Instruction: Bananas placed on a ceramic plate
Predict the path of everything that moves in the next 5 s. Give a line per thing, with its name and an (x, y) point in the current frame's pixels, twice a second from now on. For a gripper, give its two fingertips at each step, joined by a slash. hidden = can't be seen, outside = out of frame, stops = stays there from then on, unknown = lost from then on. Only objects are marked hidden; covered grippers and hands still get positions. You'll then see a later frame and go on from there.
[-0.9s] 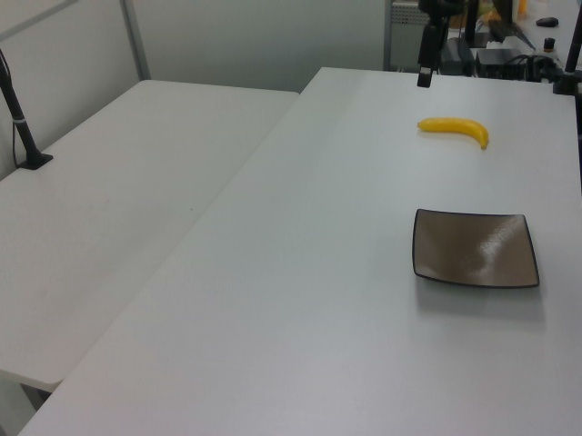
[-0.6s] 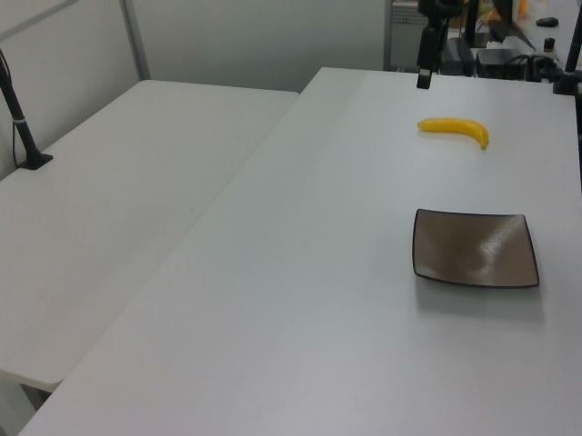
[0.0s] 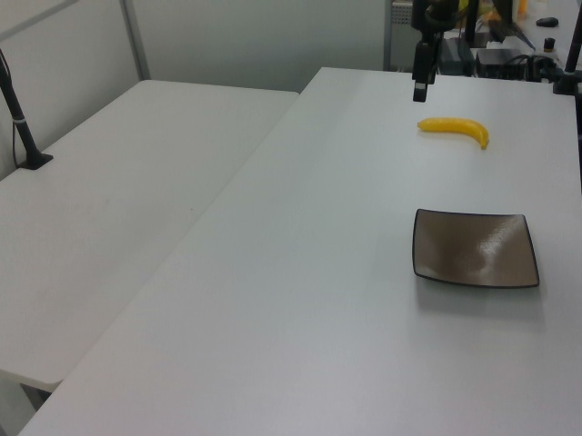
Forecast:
yellow banana: (456, 127) (456, 127) (456, 127) (456, 127) (456, 127) (456, 127) (456, 127) (456, 127) (456, 127) (455, 125) (458, 110)
gripper: (428, 85)/(419, 101) (427, 84)/(421, 100) (428, 72)/(423, 88) (449, 42)/(435, 54) (464, 53)/(449, 66) (466, 80)/(452, 93) (471, 98)/(458, 113) (472, 112)/(459, 128) (471, 122)/(461, 135) (467, 126)/(462, 132) (471, 114)/(467, 119)

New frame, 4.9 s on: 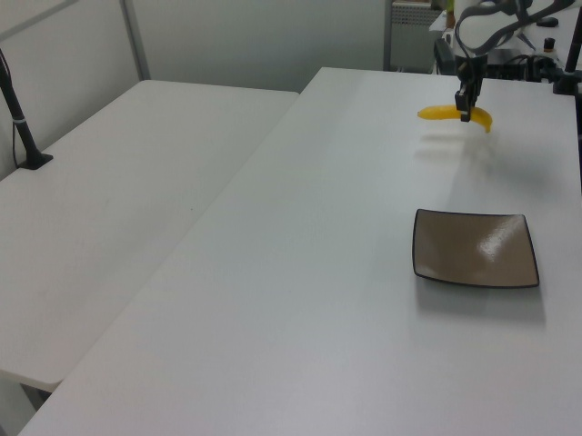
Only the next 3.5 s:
yellow banana: (457, 114) (464, 91) (464, 102) (458, 150) (458, 210) (461, 229) (462, 240) (461, 242)
gripper: (470, 116)/(466, 121) (476, 88)/(473, 94) (476, 97)/(476, 104) (475, 143)/(473, 150) (475, 209)/(471, 217) (481, 221)/(476, 230) (482, 205)/(469, 229) (457, 135)/(440, 156)

